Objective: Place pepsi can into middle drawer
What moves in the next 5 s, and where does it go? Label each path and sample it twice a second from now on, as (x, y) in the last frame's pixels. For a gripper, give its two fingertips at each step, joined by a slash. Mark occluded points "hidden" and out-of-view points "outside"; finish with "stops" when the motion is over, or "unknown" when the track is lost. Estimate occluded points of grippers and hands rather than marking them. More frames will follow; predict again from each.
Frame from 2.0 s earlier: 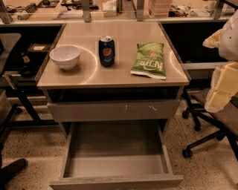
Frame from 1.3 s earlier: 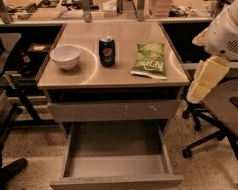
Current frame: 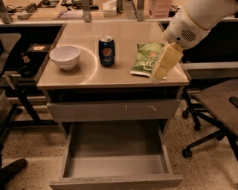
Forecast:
robot gripper with yellow fingers: (154, 81)/(163, 37) (140, 72)/(149, 35) (126, 64)/(135, 33) (120, 63)/(128, 34) (115, 62)/(122, 35) (110, 61)/(117, 37) (106, 59)/(113, 37) (101, 60)/(109, 39) (100, 59)/(106, 42) (100, 57)/(104, 47) (102, 55)/(105, 47)

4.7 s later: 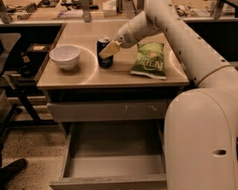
blue pepsi can: (105, 53) (107, 51) (109, 49) (116, 51) (119, 59) (120, 61) (122, 64) (130, 78) (132, 91) (132, 101) (131, 112)
robot gripper with yellow fingers: (100, 56)/(104, 48) (103, 55)/(106, 47) (105, 53)/(108, 45) (111, 56)/(114, 47) (115, 65)/(117, 55) (115, 66)/(118, 57) (118, 69)/(120, 59) (124, 84)/(127, 73) (126, 96)/(128, 86) (126, 107)/(128, 96) (125, 117)/(127, 107)

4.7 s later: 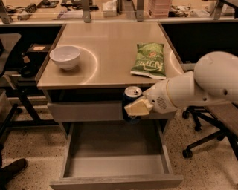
blue pepsi can: (132, 105) (130, 115) (129, 126) (128, 133) (126, 135) (125, 138) (123, 142) (121, 147) (120, 148) (119, 149) (117, 150)
robot gripper with yellow fingers: (126, 110)/(128, 100) (125, 120)/(127, 111) (123, 130)/(125, 121) (121, 137)/(124, 129) (120, 139)/(124, 131) (118, 141)/(123, 133) (116, 145)/(121, 138) (114, 149)/(120, 142) (113, 150)/(119, 144) (112, 151)/(120, 145) (111, 152)/(120, 146)

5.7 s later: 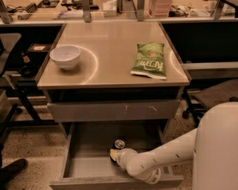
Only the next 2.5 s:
robot gripper with yellow fingers: (111, 153)/(120, 147) (111, 153)/(121, 148) (111, 153)/(122, 149) (111, 154)/(122, 150) (110, 154)/(124, 150) (110, 154)/(125, 150)

